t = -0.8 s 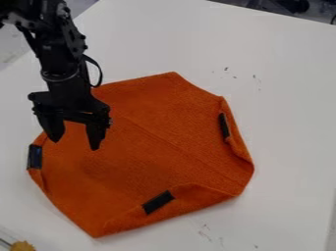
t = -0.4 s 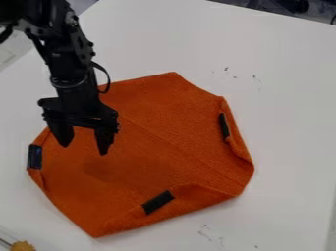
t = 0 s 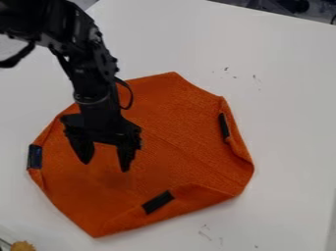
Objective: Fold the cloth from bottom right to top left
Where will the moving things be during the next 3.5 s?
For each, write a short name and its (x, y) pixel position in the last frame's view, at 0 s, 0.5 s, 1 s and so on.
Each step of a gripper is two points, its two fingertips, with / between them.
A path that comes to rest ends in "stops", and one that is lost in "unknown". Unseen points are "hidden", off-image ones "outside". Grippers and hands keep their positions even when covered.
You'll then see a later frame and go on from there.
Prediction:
orange cloth: (139, 154) (139, 154) (139, 154) (140, 155) (140, 161) (136, 157) (130, 152) (127, 150)
black robot gripper: (86, 164)/(124, 171) (119, 196)/(162, 205) (140, 203)/(176, 212) (153, 206)/(173, 211) (160, 208)/(166, 210) (149, 166)/(155, 168) (126, 148)/(133, 149) (112, 143)/(120, 145)

